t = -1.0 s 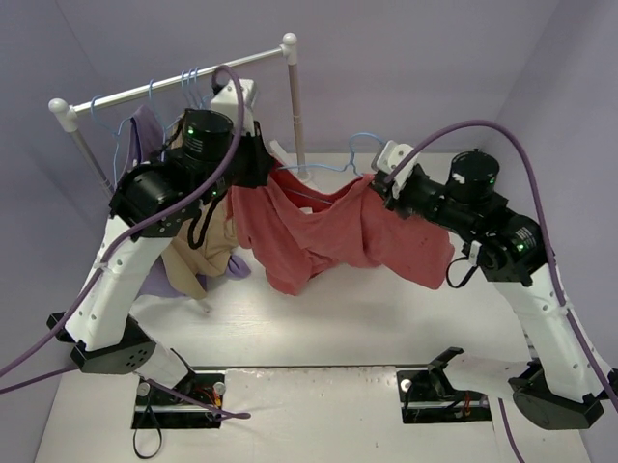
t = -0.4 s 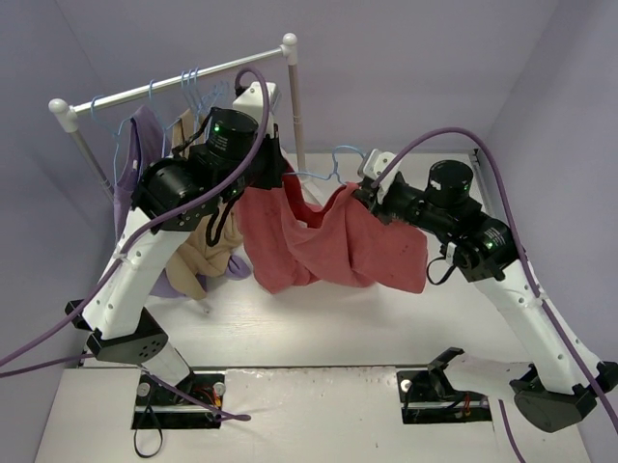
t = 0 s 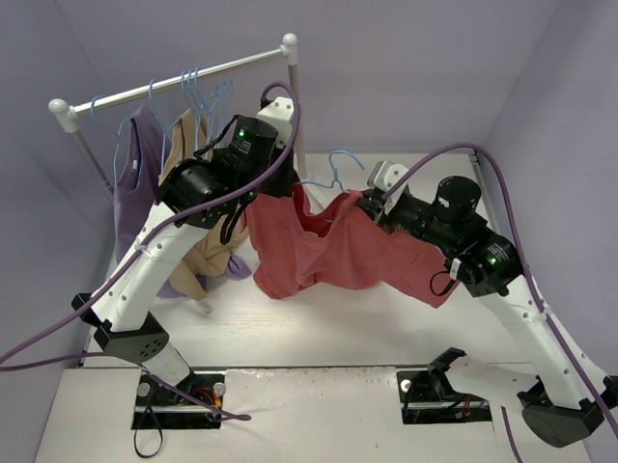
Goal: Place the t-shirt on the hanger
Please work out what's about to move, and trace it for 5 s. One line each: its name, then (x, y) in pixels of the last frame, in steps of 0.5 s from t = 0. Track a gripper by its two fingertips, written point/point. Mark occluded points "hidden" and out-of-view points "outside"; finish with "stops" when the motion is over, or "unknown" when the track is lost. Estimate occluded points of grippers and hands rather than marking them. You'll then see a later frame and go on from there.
red t-shirt: (338, 243) (336, 247) (323, 237) (316, 235) (313, 240) (313, 247) (317, 259) (317, 269) (317, 272) (314, 275) (309, 274)
blue wire hanger: (331, 196) (331, 200) (318, 188) (312, 186) (308, 195) (305, 205) (315, 219) (319, 233) (319, 237) (316, 243) (312, 234)
robot's left gripper: (293, 176)/(295, 176) (303, 177)/(304, 177) (290, 161)/(292, 162) (223, 159)/(241, 172) (230, 179)/(239, 200) (248, 207)/(249, 210) (260, 250)/(260, 252) (274, 254)/(274, 259) (280, 260)/(280, 262) (272, 261)/(273, 263) (266, 251)/(267, 252)
robot's right gripper: (350, 197)/(351, 194) (348, 201)/(350, 198) (334, 187)/(336, 183) (330, 181)/(332, 178) (325, 193)/(326, 190) (322, 202)/(324, 198) (330, 214)/(331, 211) (331, 230)/(332, 227) (331, 233)/(331, 230) (335, 239)/(341, 223) (356, 240)/(381, 209)

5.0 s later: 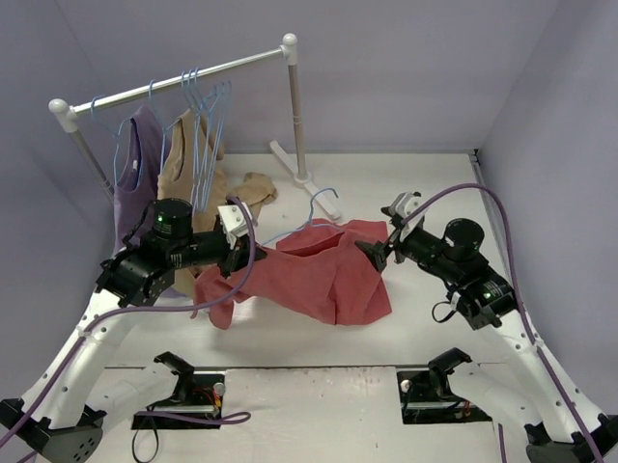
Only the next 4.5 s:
red t-shirt: (309, 274) (284, 203) (259, 184) (249, 221) (253, 232) (267, 220) (271, 223) stops
blue wire hanger: (312, 234) (296, 120) (239, 77) (231, 113) (232, 124) (237, 112) (247, 123) stops
robot's left gripper: (266, 251)/(266, 252) (246, 158)/(247, 160) (194, 120)/(196, 121) (209, 171)/(211, 172) (222, 133)/(224, 133) (233, 123)/(235, 123) (236, 139)/(247, 139) (157, 141)/(188, 144) (92, 273)/(133, 273) (83, 297)/(124, 293)
robot's right gripper: (356, 240)/(381, 209) (409, 193)/(455, 172) (419, 194)/(466, 178) (409, 203)/(453, 188) (407, 209)/(450, 193) (409, 213)/(452, 197) (407, 217)/(450, 202) (416, 220)/(464, 206) (450, 238)/(503, 233) (466, 242)/(519, 246)

